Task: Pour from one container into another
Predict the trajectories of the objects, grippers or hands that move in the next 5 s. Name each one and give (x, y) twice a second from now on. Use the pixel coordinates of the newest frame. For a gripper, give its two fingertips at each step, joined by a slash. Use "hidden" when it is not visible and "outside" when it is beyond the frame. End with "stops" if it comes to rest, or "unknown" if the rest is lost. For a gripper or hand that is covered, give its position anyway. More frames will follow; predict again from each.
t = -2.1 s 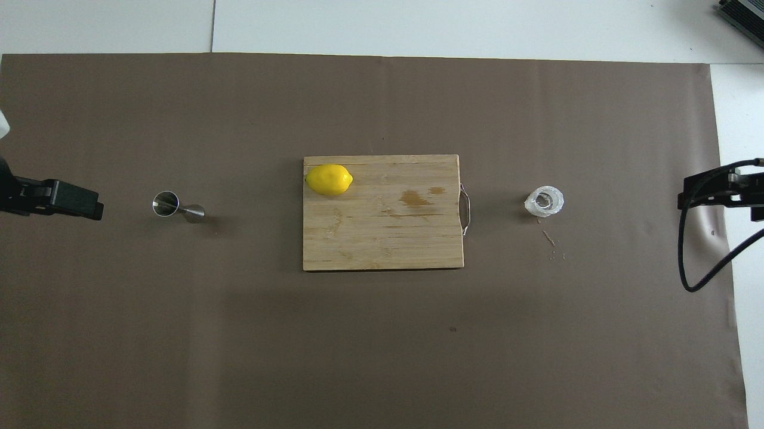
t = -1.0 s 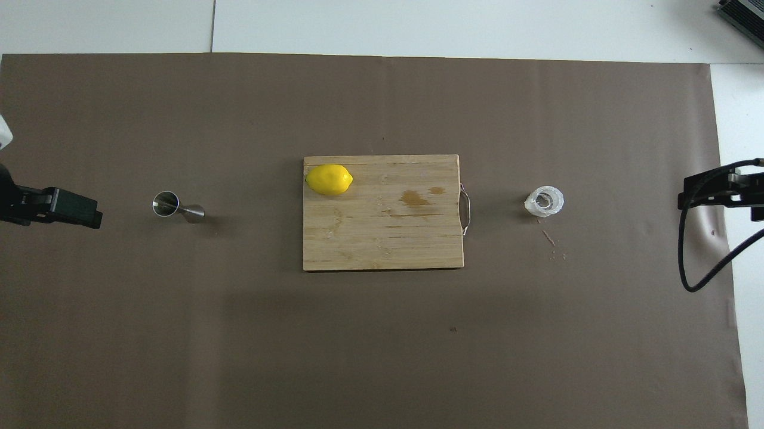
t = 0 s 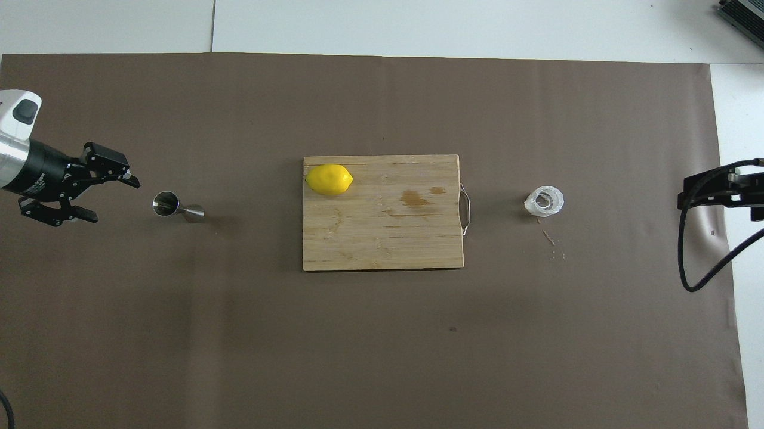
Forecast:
steel jigger: (177, 207) (177, 207) (177, 207) (177, 207) (177, 207) (177, 207) (177, 207) (177, 207) (181, 206) (184, 204) (222, 179)
robot's left gripper: (133, 184)/(94, 216) (145, 189)/(137, 239) (134, 184)/(153, 228) (139, 196)/(164, 230) (153, 191)/(180, 223) (152, 191)/(179, 223) (154, 192)/(179, 221) (160, 195)/(179, 217) (163, 197)/(178, 214) (166, 195)/(180, 211) (203, 167)/(215, 186)

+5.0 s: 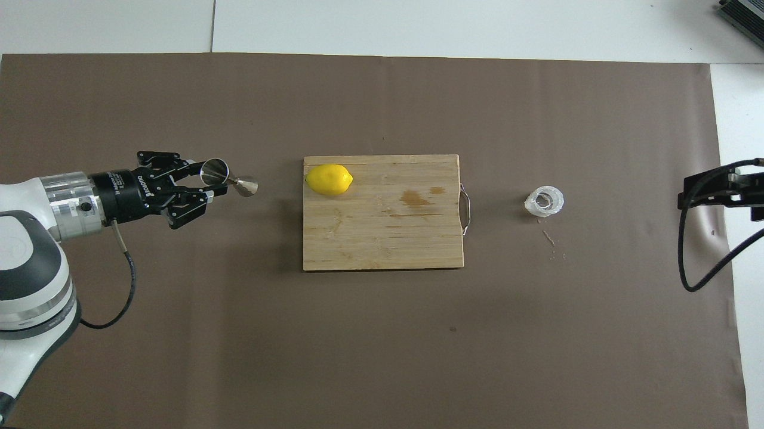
steel jigger: (226, 176) (333, 182) (389, 198) (403, 199) stops
robot's left gripper: (211, 165)/(223, 185) (321, 171)/(336, 191) (382, 191)/(399, 211) (390, 188)/(407, 206) (393, 194)/(410, 210) (386, 189)/(416, 217) (392, 169)/(426, 206) (360, 120)/(371, 176) (356, 120)/(332, 166) (317, 142)/(272, 164) (235, 148)/(182, 159)
robot's right gripper: (753, 212)/(684, 201) (753, 212)/(684, 201) (753, 212)/(684, 201) (753, 212)/(684, 201) (753, 212)/(684, 201) (753, 212)/(684, 201) (753, 212)/(684, 201) (745, 212)/(676, 202) (720, 204)/(659, 216) (700, 176)/(656, 215) (647, 170)/(629, 219)

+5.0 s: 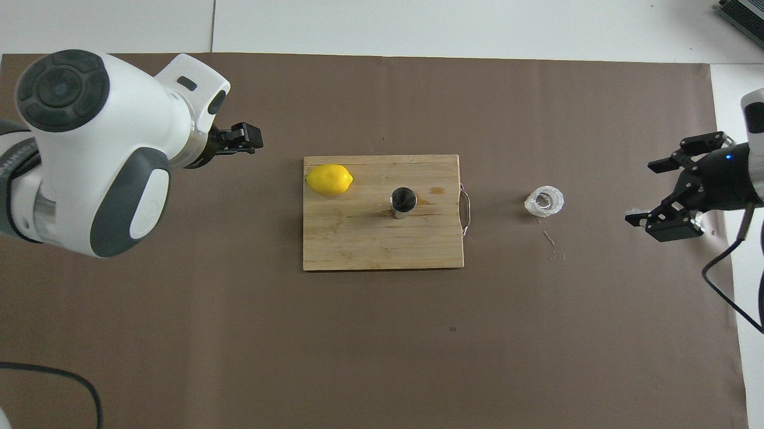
small clear glass: (544, 201) (544, 201) (544, 201) (544, 201) (544, 201) (544, 201) (544, 201) (544, 201) (542, 199) (545, 185) (515, 169)
robot's left gripper: (243, 147)/(190, 159) (135, 169)/(78, 177) (91, 188)/(28, 193) (81, 211)/(10, 213) (87, 208)/(19, 211) (84, 217)/(15, 220) stops
robot's right gripper: (650, 169)/(630, 218) (608, 175)/(606, 223) (589, 179)/(591, 225) (580, 180)/(581, 224) (568, 180)/(570, 222) (551, 176)/(551, 217) (544, 178)/(543, 217) (538, 183)/(538, 219) (531, 190)/(531, 211) (535, 177)/(532, 198) (508, 162)/(502, 185)

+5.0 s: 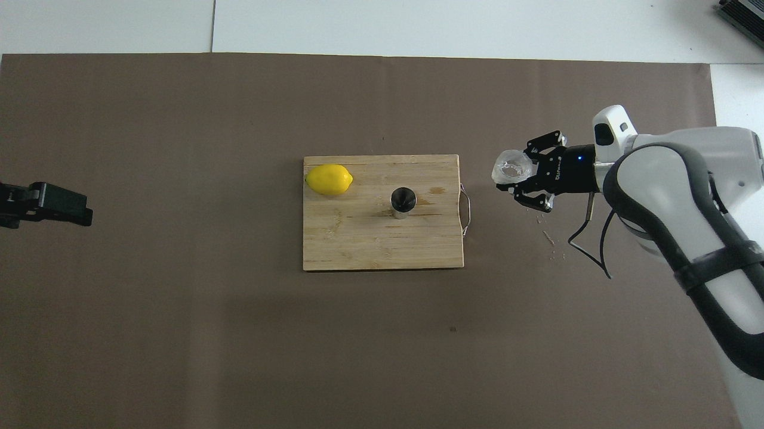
small clear glass: (512, 168) (464, 176) (431, 186) (417, 194) (417, 198) hidden (432, 192) (432, 192) (432, 192) hidden hidden
robot's right gripper: (504, 162)/(499, 185) (468, 170)/(462, 194) (429, 184)/(424, 209) (432, 183)/(430, 208) (436, 181)/(437, 207) (436, 179)/(439, 205) (429, 180)/(435, 205) (426, 178)/(433, 203) (426, 178)/(433, 202) (422, 179)/(427, 204) (430, 177)/(433, 202)

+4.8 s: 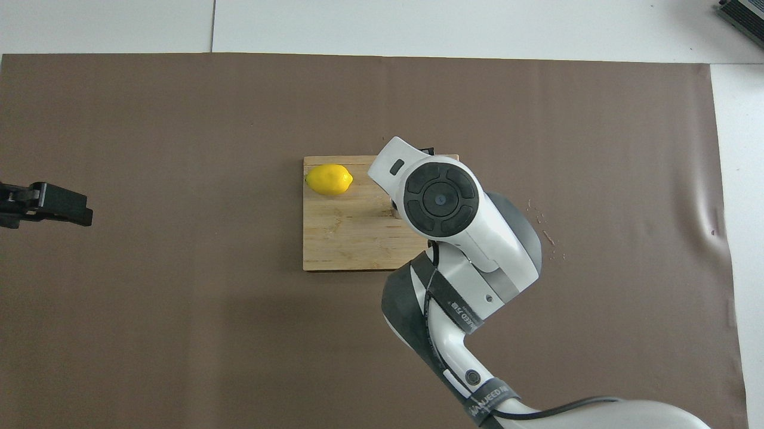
small clear glass: hidden (430, 189) (476, 184) (517, 203) (540, 219) (547, 223) stops
robot's right gripper: (426, 177)/(430, 203) (440, 176)/(441, 201) (480, 174)/(482, 198) (519, 191)/(522, 214) (533, 213)/(537, 234) (541, 203)/(548, 243) (594, 196)/(595, 240) (629, 178)/(607, 216) (634, 177)/(584, 191) (696, 180)/(632, 187) (722, 197)/(655, 201)

